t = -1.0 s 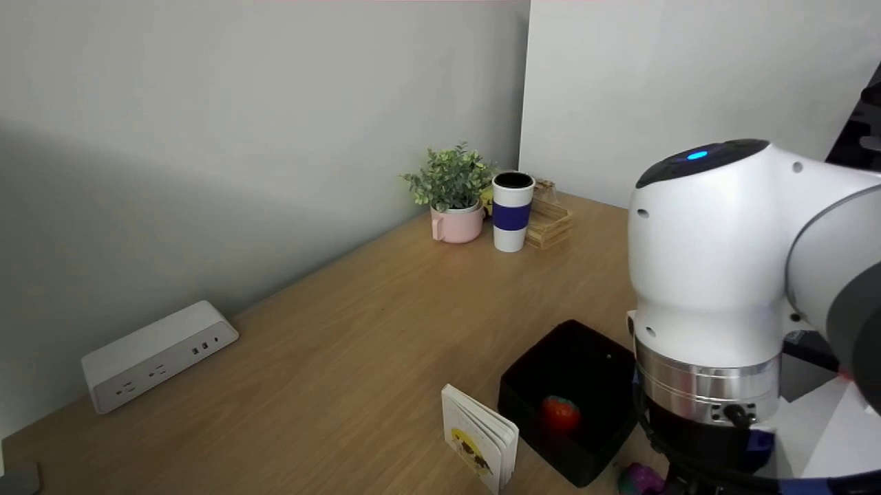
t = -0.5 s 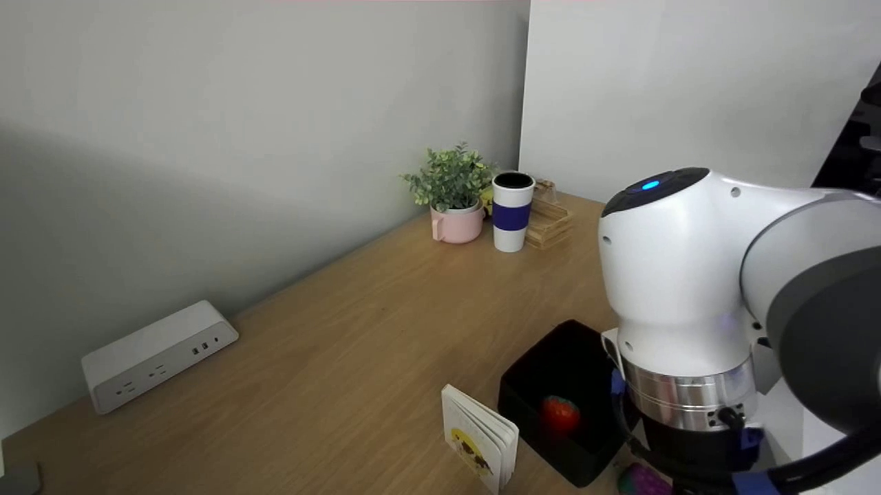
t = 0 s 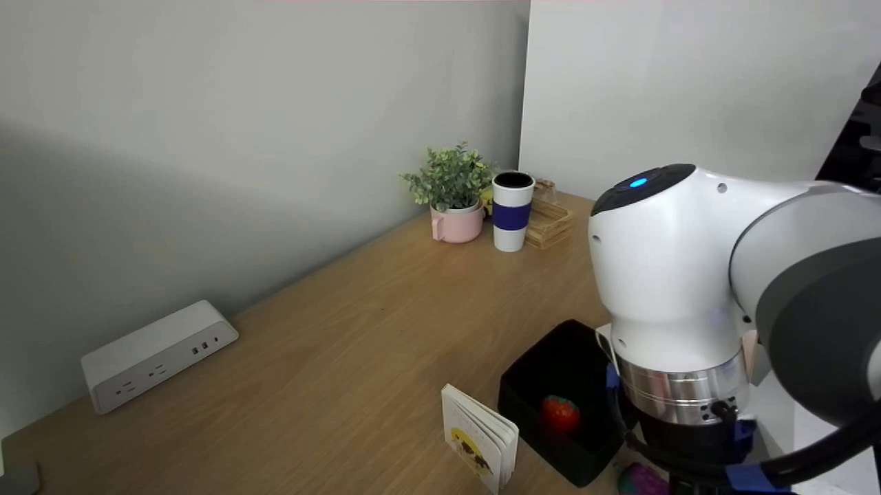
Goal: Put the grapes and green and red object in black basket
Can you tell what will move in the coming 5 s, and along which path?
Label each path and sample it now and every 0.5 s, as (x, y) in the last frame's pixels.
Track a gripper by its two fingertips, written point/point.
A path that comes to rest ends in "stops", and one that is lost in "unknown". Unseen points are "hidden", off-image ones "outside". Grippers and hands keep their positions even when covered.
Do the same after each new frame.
purple toy grapes: (648, 490) (648, 490) (648, 490) (648, 490) (648, 489) (646, 488) (647, 487) (654, 474) (655, 432) (629, 371) (600, 346)
gripper: outside (713, 485)/outside (680, 478)/outside (684, 481)/outside (693, 492)/outside outside outside outside (700, 454)/(688, 479) (667, 394)/(652, 414) (629, 337)/(612, 349)

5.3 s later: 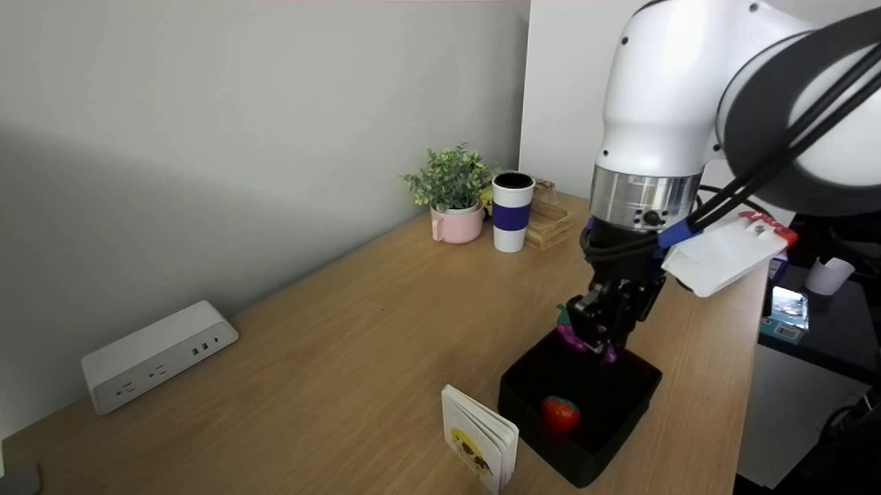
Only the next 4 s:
purple toy grapes: (584, 334) (575, 387) (570, 391) (572, 395) (574, 399) stops
red and green toy strawberry: (559, 414) (558, 414) (551, 414) (547, 420) (543, 425) (543, 430) (549, 432) stops
gripper: (611, 351)/(596, 361) (602, 407)/(587, 417) (596, 410)/(579, 421) (605, 412)/(563, 454) (665, 454)/outside (668, 463)/outside stops

